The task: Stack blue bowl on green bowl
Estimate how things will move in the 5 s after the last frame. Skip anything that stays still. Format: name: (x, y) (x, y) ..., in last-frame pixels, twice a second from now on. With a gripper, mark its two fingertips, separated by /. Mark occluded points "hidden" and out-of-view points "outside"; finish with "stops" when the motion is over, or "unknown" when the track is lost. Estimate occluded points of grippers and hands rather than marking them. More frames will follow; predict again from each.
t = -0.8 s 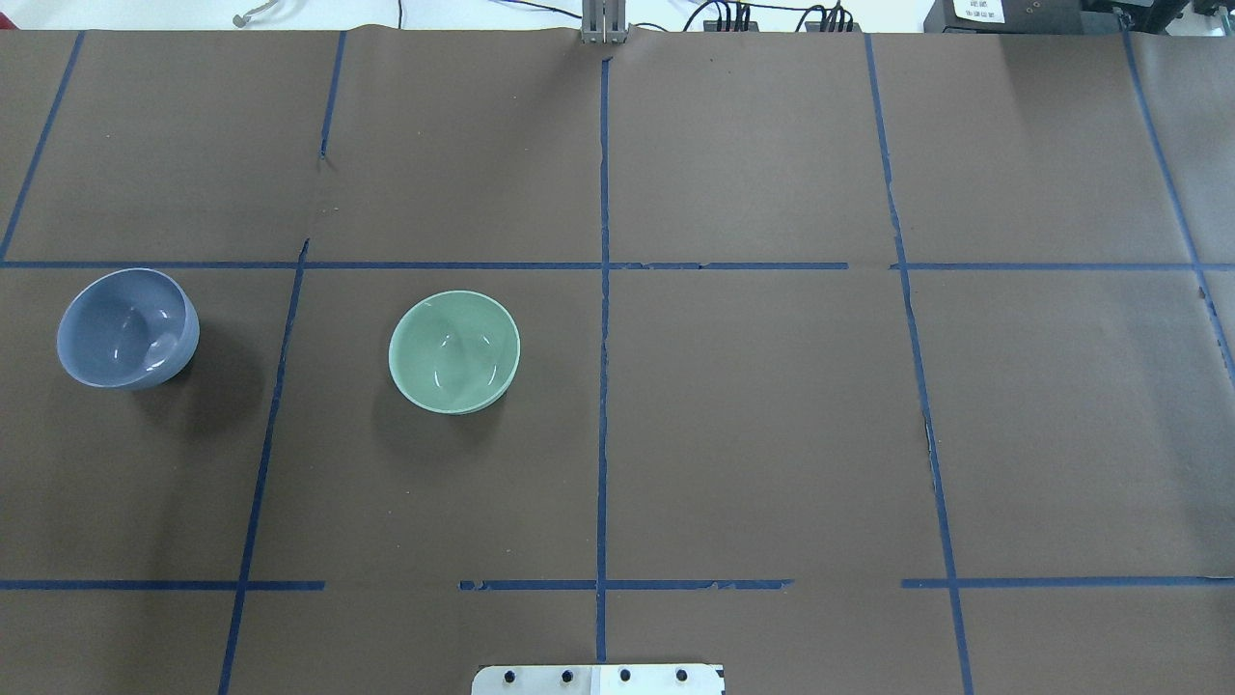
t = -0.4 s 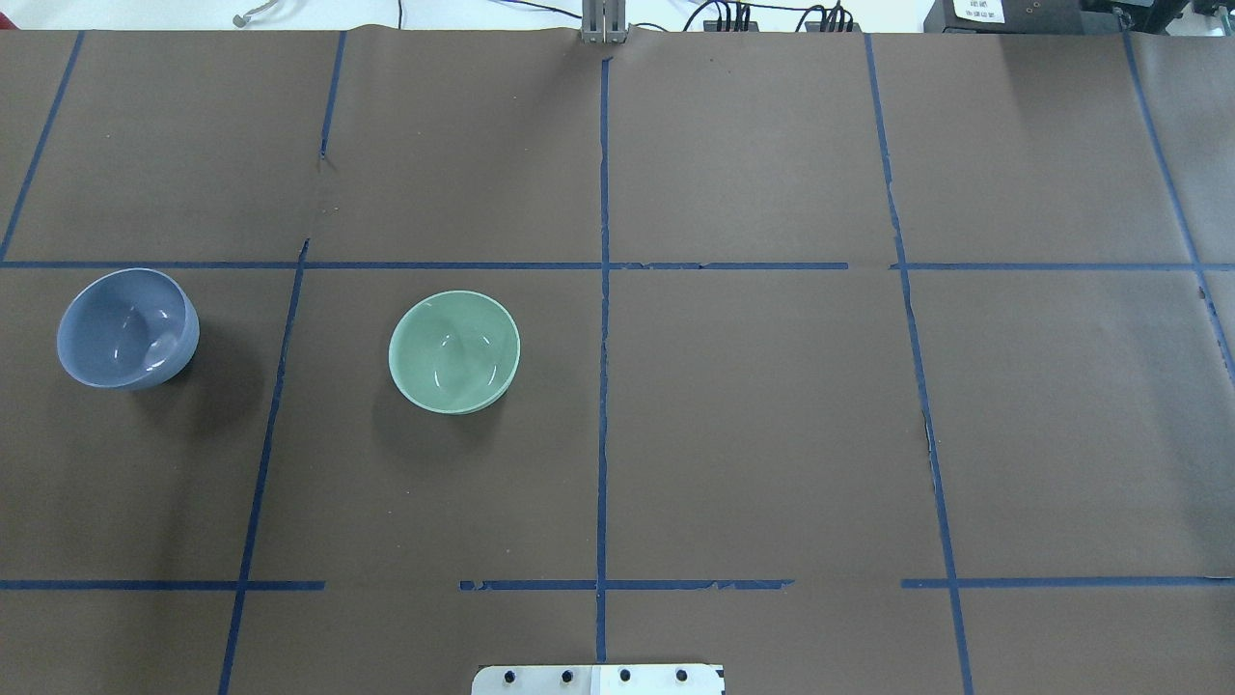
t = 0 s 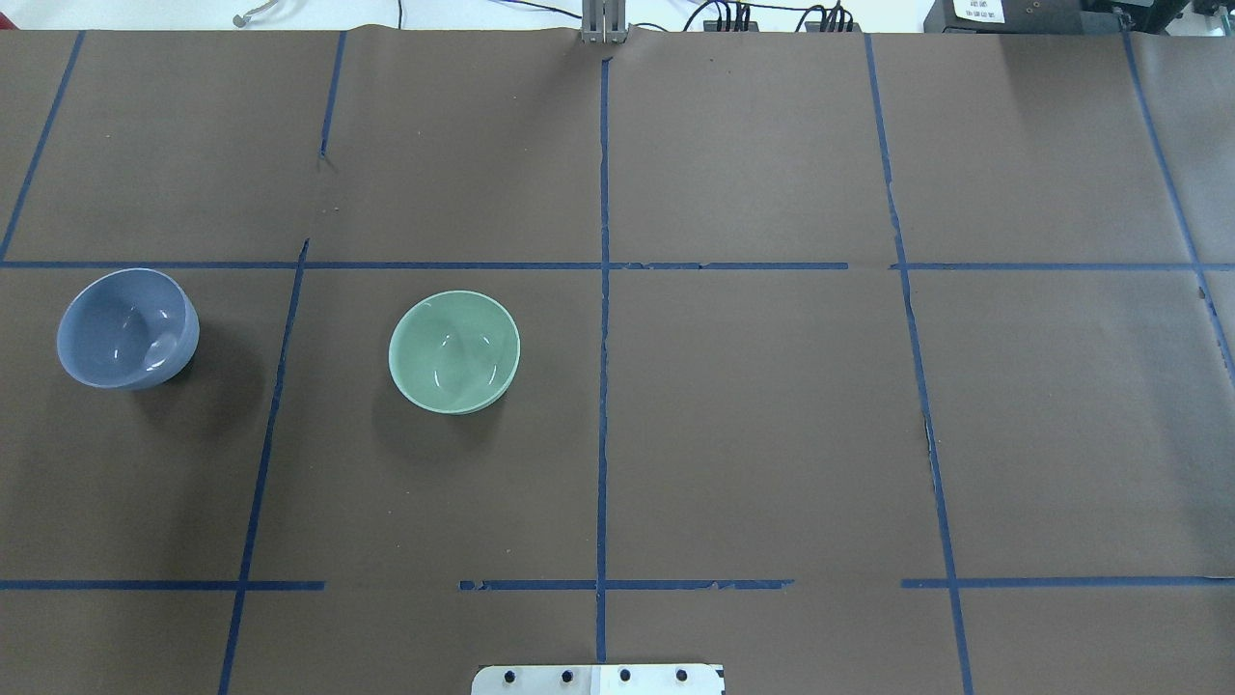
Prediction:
blue bowl: (127, 330) (127, 330) (127, 330) (125, 333) (120, 339) (114, 345) (61, 316) (38, 252) (85, 224) (284, 283) (360, 312)
robot's left gripper: outside outside outside/(68, 297) (25, 326)/(96, 327) (48, 339)/(104, 342) (78, 339)/(84, 339) outside/(4, 310) outside (12, 229)/(16, 229) (219, 293)/(224, 293) (323, 334)/(327, 333)

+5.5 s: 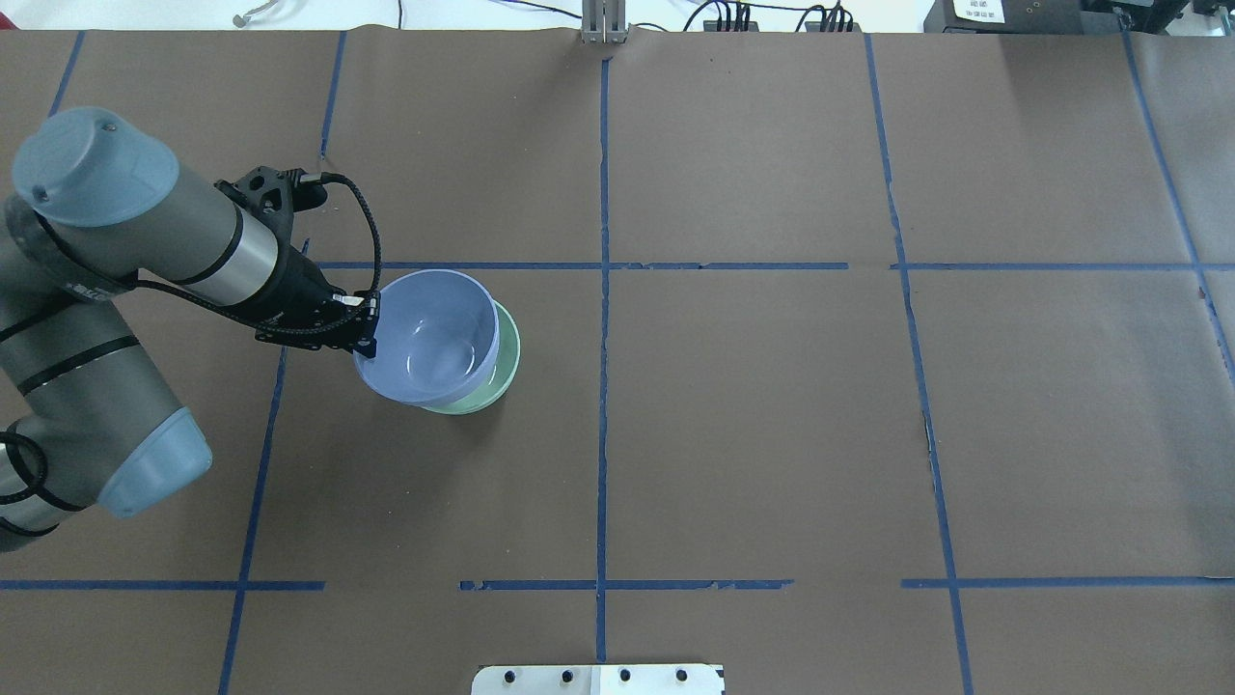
robot's left gripper: (367, 348)/(371, 348) (379, 345)/(382, 345) (380, 345)/(384, 345) (377, 350)/(405, 347) (347, 337)/(415, 331) (239, 234)/(308, 246) (2, 163)/(78, 191) outside outside outside outside

